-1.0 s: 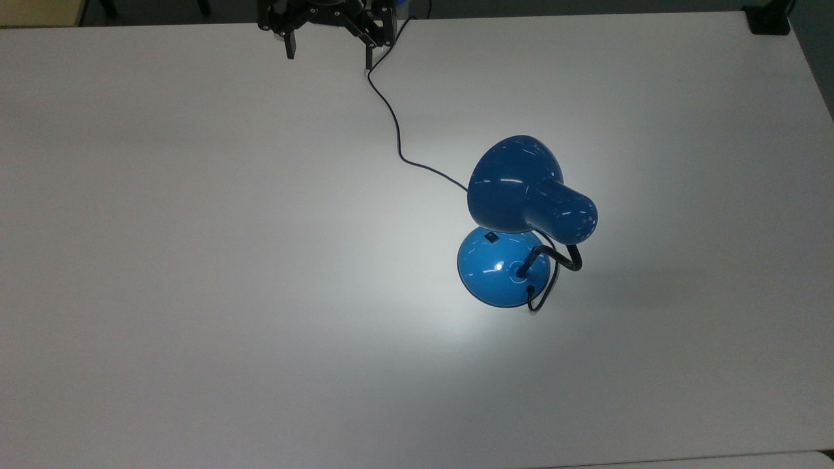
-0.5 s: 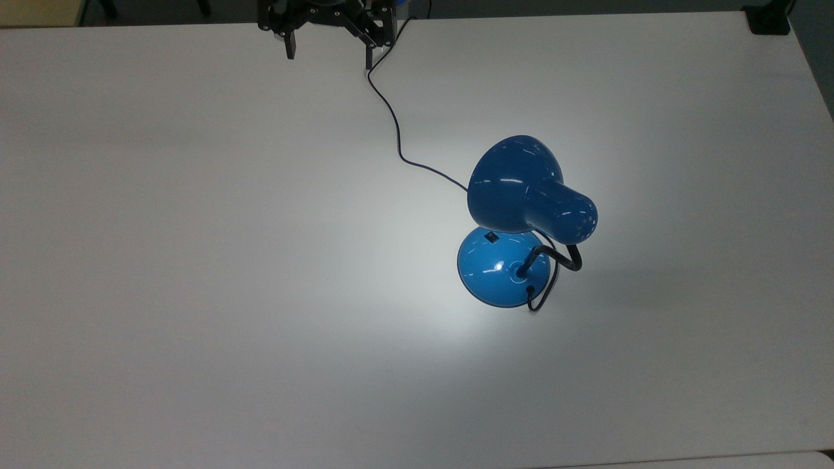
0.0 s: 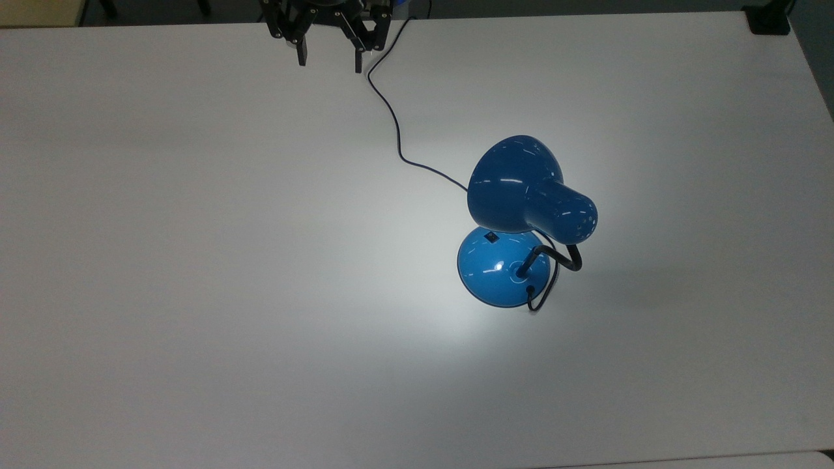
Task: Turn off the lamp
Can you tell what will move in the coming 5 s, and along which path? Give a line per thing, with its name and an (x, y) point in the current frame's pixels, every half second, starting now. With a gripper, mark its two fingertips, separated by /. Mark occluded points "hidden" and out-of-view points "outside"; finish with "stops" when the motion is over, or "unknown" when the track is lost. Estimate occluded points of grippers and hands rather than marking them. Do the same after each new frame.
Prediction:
robot gripper: (302, 64)/(358, 72) (327, 71)/(336, 73) (336, 80)/(343, 81) (371, 117)/(376, 117) (427, 171)/(432, 171) (478, 220)/(483, 220) (487, 227)/(492, 227) (490, 238)/(495, 238) (490, 238)/(495, 238) (482, 230)/(488, 230) (455, 186)/(460, 186)

